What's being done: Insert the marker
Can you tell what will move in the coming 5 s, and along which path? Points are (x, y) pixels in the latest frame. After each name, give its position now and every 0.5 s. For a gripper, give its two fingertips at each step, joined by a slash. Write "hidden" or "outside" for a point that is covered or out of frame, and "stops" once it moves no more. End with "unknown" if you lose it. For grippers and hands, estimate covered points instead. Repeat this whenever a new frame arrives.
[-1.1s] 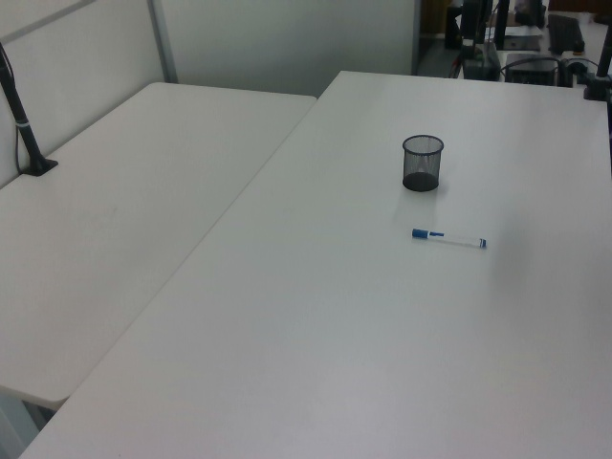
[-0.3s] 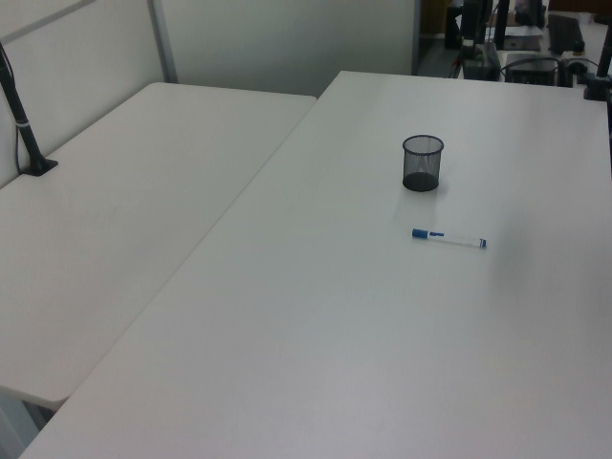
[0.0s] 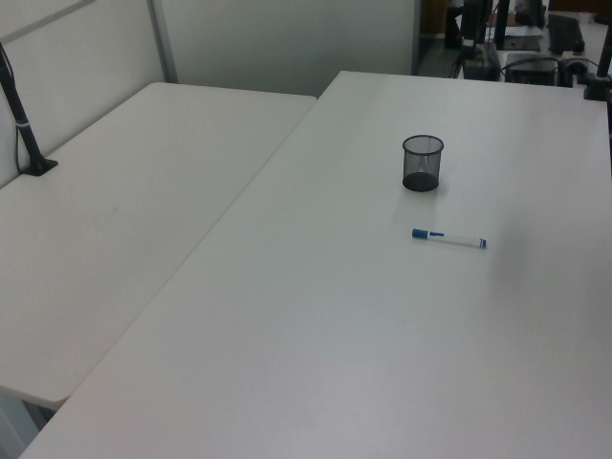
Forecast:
white marker with blue cap: (448, 238) (448, 238) (448, 238) (448, 238) (448, 238) (448, 238) (448, 238) (448, 239) (443, 228) (439, 169) (429, 120)
gripper: (477, 43)/(467, 58) (474, 46)/(471, 61) (484, 64)/(485, 80) (489, 103)/(492, 122) (469, 147)/(468, 170) (437, 186)/(427, 209) (425, 206)/(418, 228) (426, 228)/(422, 245) (422, 234)/(421, 239) (413, 160)/(411, 164) (411, 103)/(408, 106)

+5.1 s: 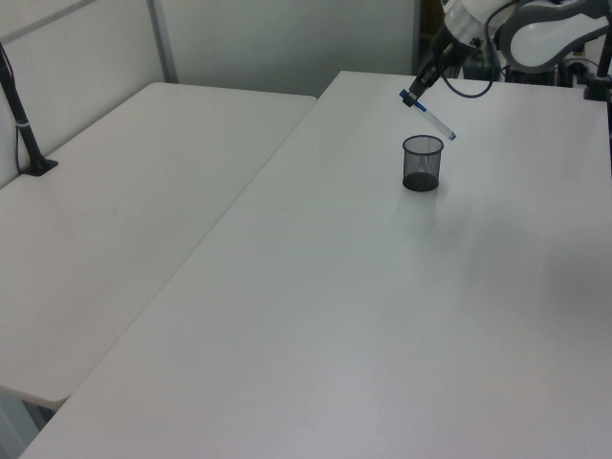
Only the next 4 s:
white marker with blue cap: (427, 115) (419, 107) (417, 120) (418, 136) (420, 155) stops
gripper: (410, 100)/(406, 103) (407, 80)/(404, 83) (403, 103)/(399, 106) (406, 117)/(403, 121) (411, 119)/(405, 128) (417, 99)/(402, 115) (426, 70)/(404, 84) (466, 57)/(439, 71) (475, 54)/(453, 71)

